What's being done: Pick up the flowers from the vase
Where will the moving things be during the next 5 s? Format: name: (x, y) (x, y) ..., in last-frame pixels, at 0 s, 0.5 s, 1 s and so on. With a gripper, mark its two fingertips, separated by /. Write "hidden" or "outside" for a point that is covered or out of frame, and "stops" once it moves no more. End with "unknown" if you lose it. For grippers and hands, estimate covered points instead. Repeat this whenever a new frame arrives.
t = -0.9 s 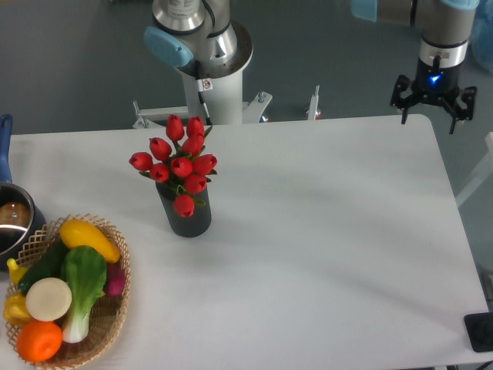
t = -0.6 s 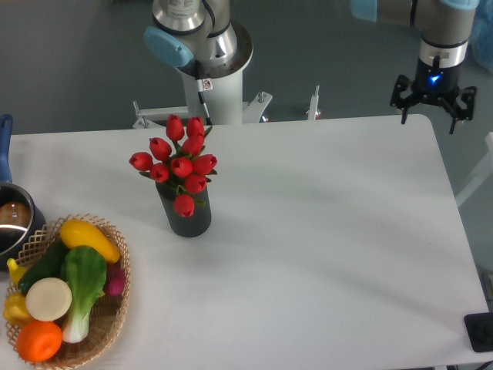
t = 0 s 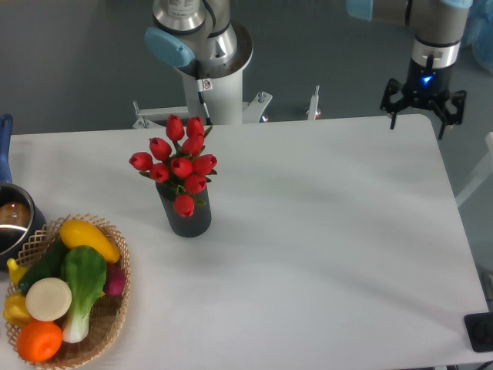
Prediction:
red tulip bouquet: (178, 166) (178, 166) (178, 166) (178, 166) (178, 166) (178, 166) (178, 166) (177, 166) (171, 168) (169, 165) (173, 153)
gripper: (439, 136)/(395, 128) (411, 150)/(366, 140) (376, 154)/(331, 142) (334, 153)/(291, 138) (281, 162)/(240, 141) (243, 171)/(206, 145) (218, 173)/(185, 146) (199, 174)/(172, 149) (186, 168)/(181, 164) (188, 165)/(184, 161) (191, 154)/(186, 151)

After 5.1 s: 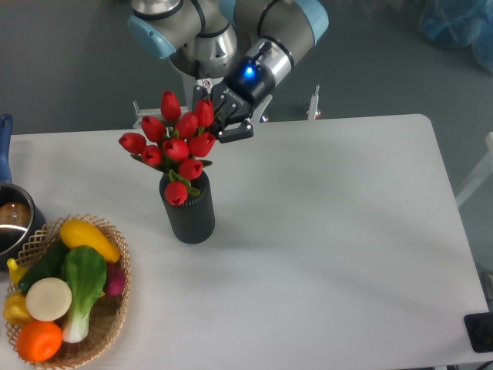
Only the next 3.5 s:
red tulip bouquet: (174, 150) (194, 131) (213, 112) (235, 95) (275, 96) (333, 127) (377, 150) (393, 156)
gripper: (192, 150)/(187, 146) (205, 132)/(199, 128) (222, 115)/(216, 111) (243, 98)/(237, 93) (282, 91)/(277, 88) (341, 124)/(341, 124) (386, 127)/(386, 127) (403, 130)/(403, 130)

